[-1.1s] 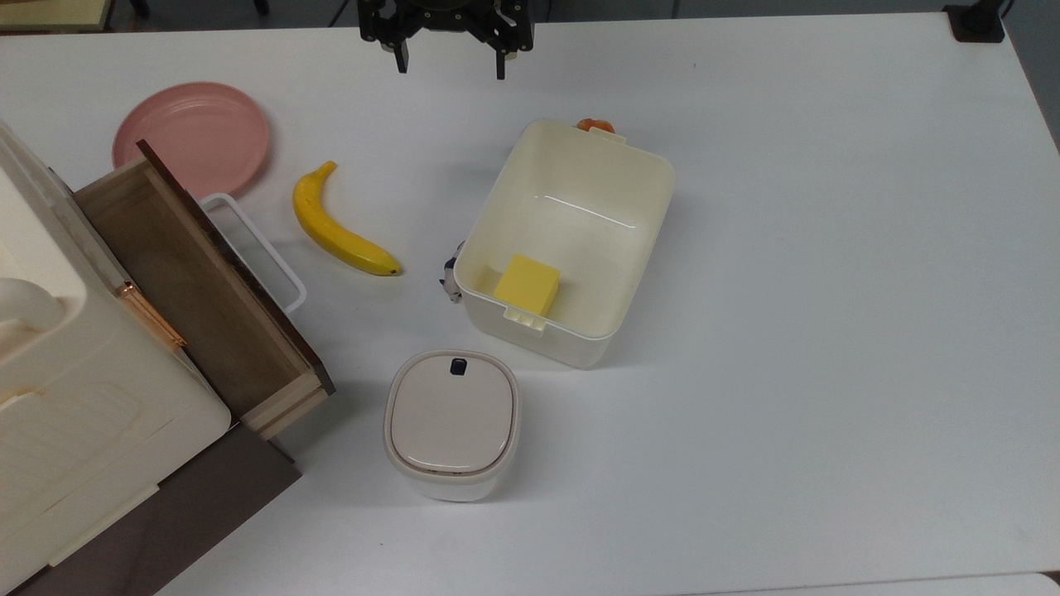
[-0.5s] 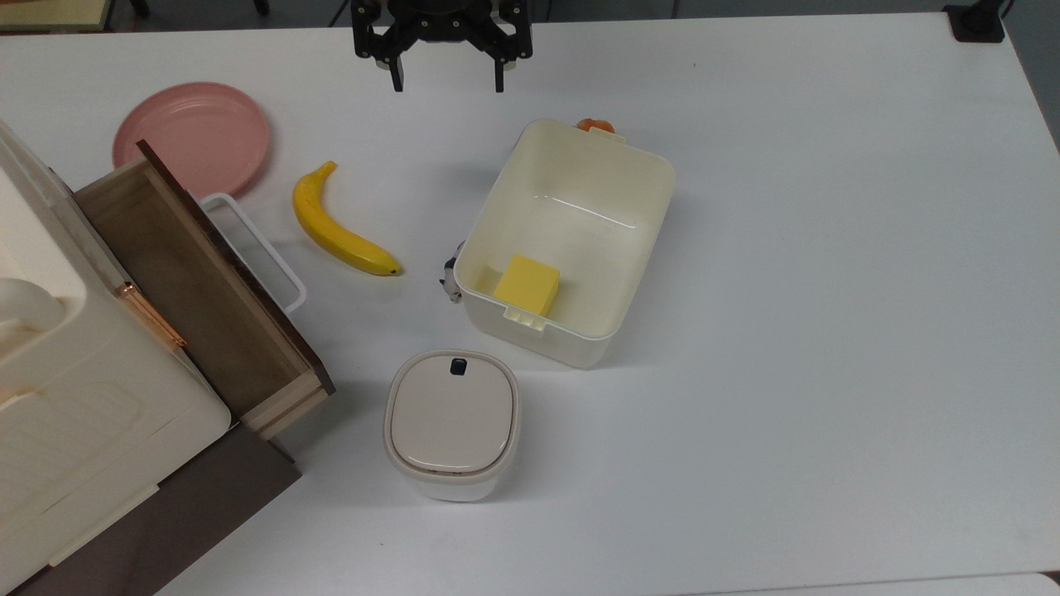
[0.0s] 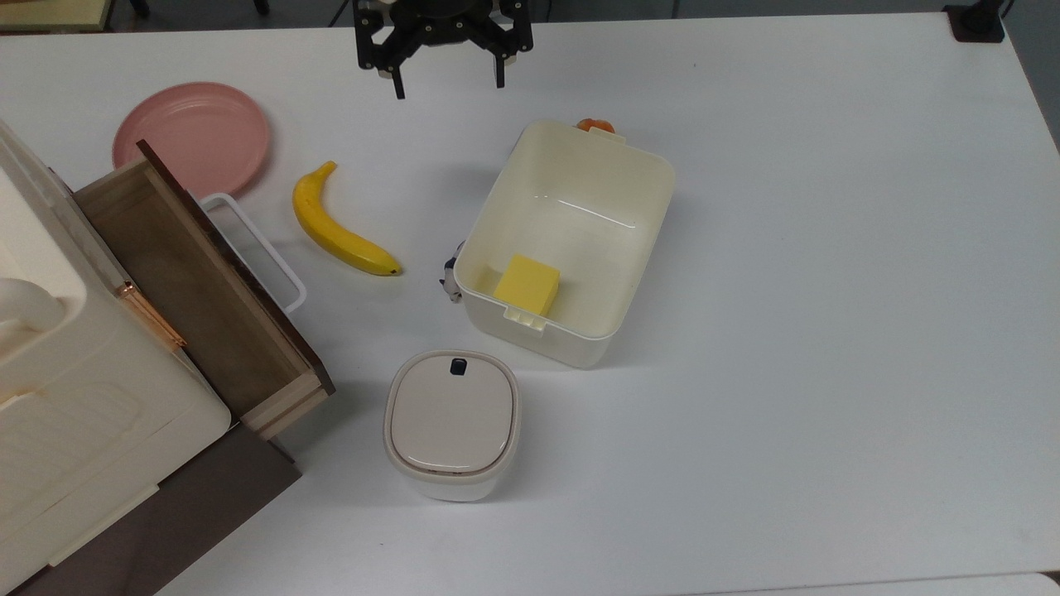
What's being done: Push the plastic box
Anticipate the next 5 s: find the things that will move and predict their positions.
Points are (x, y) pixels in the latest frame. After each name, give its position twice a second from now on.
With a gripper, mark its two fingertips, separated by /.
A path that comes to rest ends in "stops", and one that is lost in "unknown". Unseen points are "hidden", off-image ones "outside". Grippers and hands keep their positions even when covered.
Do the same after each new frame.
cream plastic box: (565, 243) (565, 243) (565, 243) (565, 243) (565, 243) (565, 243) (565, 243) (565, 243) (565, 243) (580, 249) (615, 266)
yellow block: (527, 288) (527, 288) (527, 288) (527, 288) (527, 288) (527, 288) (527, 288) (527, 288) (527, 288) (540, 293) (574, 308)
gripper: (404, 90)/(494, 82) (414, 115)/(487, 76) (413, 155)/(476, 113) (418, 176)/(475, 132) (423, 182)/(466, 131) (426, 184)/(467, 132) (430, 189)/(470, 136) (446, 200)/(482, 146) (460, 217)/(494, 162) (483, 229)/(514, 174) (520, 244)/(549, 189)

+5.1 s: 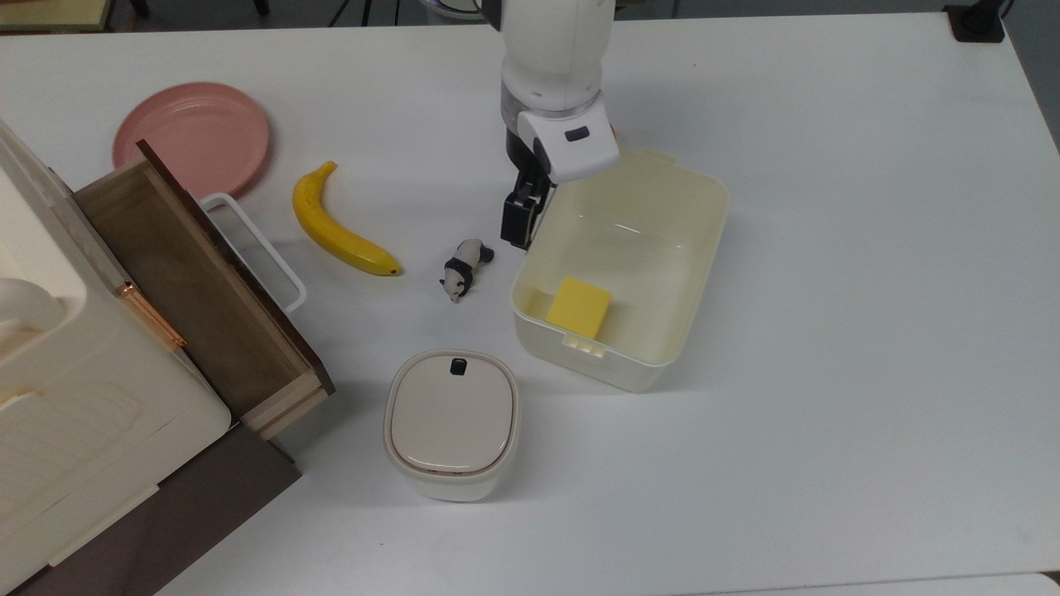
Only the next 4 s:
cream plastic box: (619, 268) (656, 283) (684, 294) (699, 300) stops
yellow block: (578, 310) (612, 324) (639, 336) (654, 343) stops
gripper: (523, 246)/(552, 190) (556, 260)/(584, 205) (587, 277)/(614, 223) (601, 280)/(626, 226) (550, 259)/(585, 206) (400, 166)/(462, 123) (396, 101)/(479, 81) (428, 69)/(516, 70) (412, 54)/(500, 55)

